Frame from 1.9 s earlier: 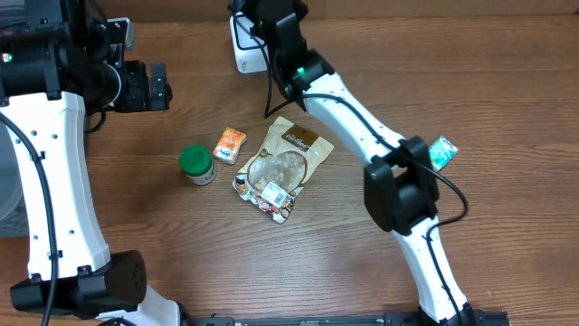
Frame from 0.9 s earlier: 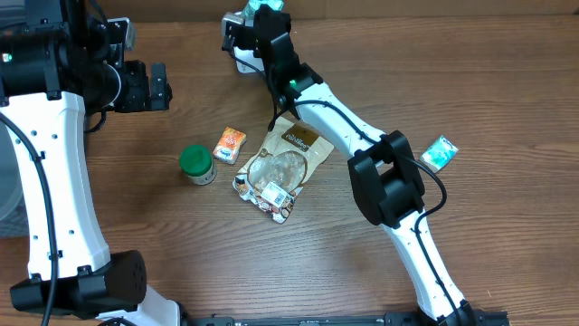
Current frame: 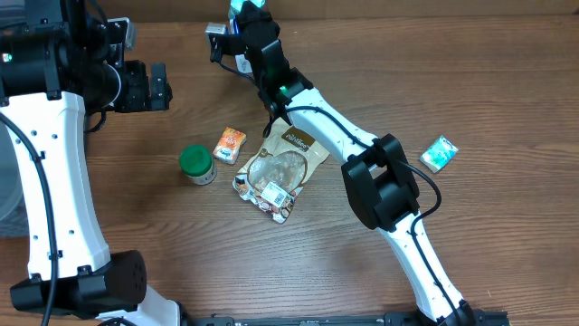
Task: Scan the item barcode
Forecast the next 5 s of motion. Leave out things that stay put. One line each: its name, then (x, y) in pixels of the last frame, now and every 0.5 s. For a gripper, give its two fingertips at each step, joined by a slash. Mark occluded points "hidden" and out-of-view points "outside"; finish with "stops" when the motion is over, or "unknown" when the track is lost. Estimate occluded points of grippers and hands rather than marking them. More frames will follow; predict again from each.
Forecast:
teal flat packet: (247, 5) (249, 4) (328, 42) (402, 87) (414, 122) (414, 127) stops
beige and brown snack pouch: (281, 169) (281, 169) (281, 169) (281, 169) (281, 169) (281, 169) (281, 169) (286, 171) (301, 180) (288, 191) (275, 201)
robot's right gripper: (250, 6)/(250, 6) (255, 5)/(255, 5) (320, 33)/(320, 33) (423, 94)/(424, 94) (428, 132)/(442, 142) (414, 119)/(433, 130) (312, 97)/(328, 98) (253, 142)/(269, 138) (317, 154)/(337, 152) (332, 184)/(353, 179) (296, 203)/(315, 199)

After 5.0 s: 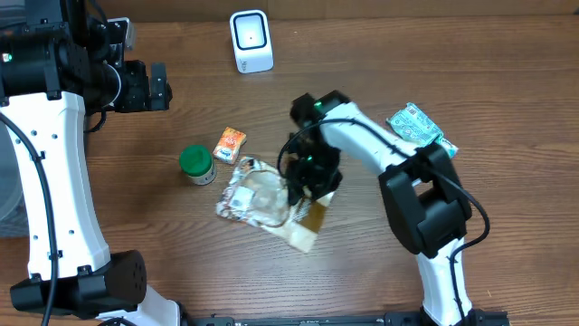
beige and brown snack pouch: (275, 201) (269, 206) (269, 206) (269, 206) (269, 206) (269, 206) (275, 203) (285, 198) (287, 197) (287, 197) (283, 200)
robot's left gripper: (118, 100)/(171, 94) (117, 94)/(170, 89) (152, 75)/(153, 75) (202, 131)/(202, 131) (282, 213)/(283, 213) (243, 220)/(243, 220) (235, 209)/(235, 209) (247, 189)/(247, 189) (249, 186)/(249, 186) (249, 186)/(249, 186) (244, 188)/(244, 188)
robot's right gripper: (296, 203)/(315, 199) (308, 166)/(330, 161) (334, 153)/(355, 152) (346, 139)/(371, 139) (339, 137)/(362, 136) (293, 152)/(315, 146) (290, 151)/(312, 144) (294, 166)/(318, 161) (293, 183)/(312, 181) (280, 190)/(292, 190) (284, 196)/(284, 196)

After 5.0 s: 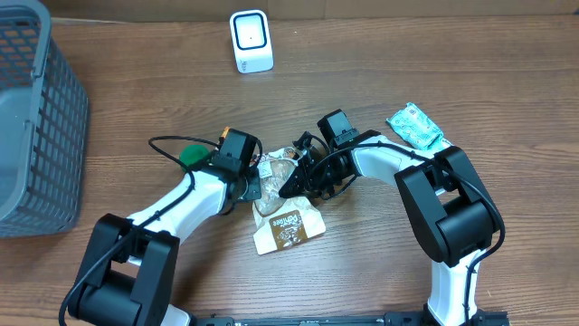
beige and brown snack pouch: (283, 200) (282, 197) (281, 145) (289, 148) (293, 128) (297, 109) (293, 55) (283, 10) (280, 18) (280, 19) (294, 12)
robot's left gripper: (244, 188)/(244, 188) (234, 136)/(234, 136) (144, 102)/(145, 101) (142, 119)/(154, 115) (123, 124)/(156, 116) (92, 134)/(136, 117) (90, 125)/(134, 109) stops
robot's right gripper: (284, 196)/(284, 196) (285, 193)/(285, 193) (287, 145)/(287, 145) (298, 150)/(298, 150) (302, 147)/(302, 147) (303, 141)/(303, 141) (300, 54)/(300, 54) outside (285, 25)/(285, 25) (284, 21)/(284, 21) (295, 6)/(295, 6)

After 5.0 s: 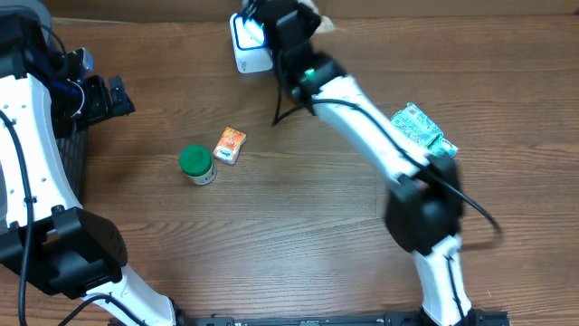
beige and brown snack pouch: (294, 12) (333, 40) (407, 113) (427, 150) (425, 159) stops
small orange packet: (230, 145) (230, 145) (230, 145) (230, 145) (230, 145) (230, 145) (230, 145) (229, 144) (229, 145) (248, 121) (261, 102)
robot's right gripper: (295, 6)/(295, 6) (341, 73)/(342, 73) (426, 109)/(426, 109) (441, 136)/(464, 155) (439, 94)/(466, 111) (289, 104)/(310, 110) (234, 143)/(251, 148) (227, 157)/(239, 160) (235, 158)/(235, 158) (259, 125)/(259, 125) (271, 120)/(271, 120)

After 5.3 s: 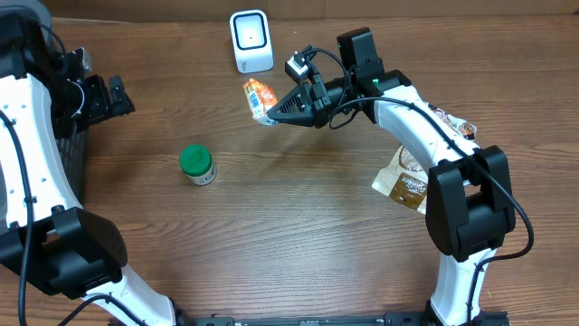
beige and brown snack pouch: (424, 159) (424, 159) (424, 159) (424, 159) (424, 159) (424, 159) (424, 159) (424, 159) (424, 162) (420, 175) (418, 179)
small orange packet: (261, 101) (261, 115) hidden hidden (256, 16) (247, 24) hidden hidden hidden (492, 183) (492, 183)
robot's right gripper: (270, 118)/(270, 118) (267, 129)/(267, 129) (286, 32)/(287, 32) outside (269, 23)/(269, 23) (262, 31)/(262, 31) (274, 27)/(274, 27) (425, 73)/(426, 73) (462, 129)/(472, 134) (403, 109)/(429, 119) (256, 119)/(292, 100)

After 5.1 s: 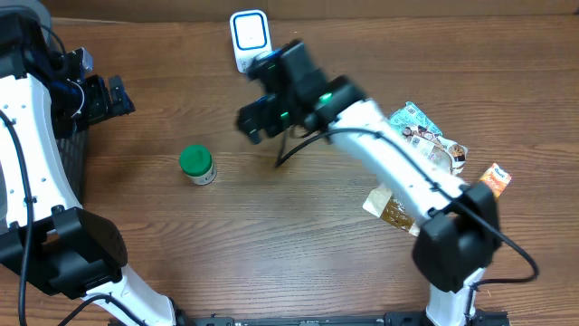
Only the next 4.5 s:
green-lidded jar: (197, 165) (197, 165) (198, 164) (198, 163) (198, 163) hidden hidden (270, 135) (274, 137) (269, 142)
robot's right gripper: (237, 130)/(270, 104) (191, 166)/(214, 130) (183, 178)/(204, 142) (189, 172)/(205, 147) (197, 159)/(216, 140) (268, 123)/(292, 127) (251, 132)/(291, 128) (249, 135)/(288, 126) (262, 128)/(292, 132) (257, 134)/(282, 134)

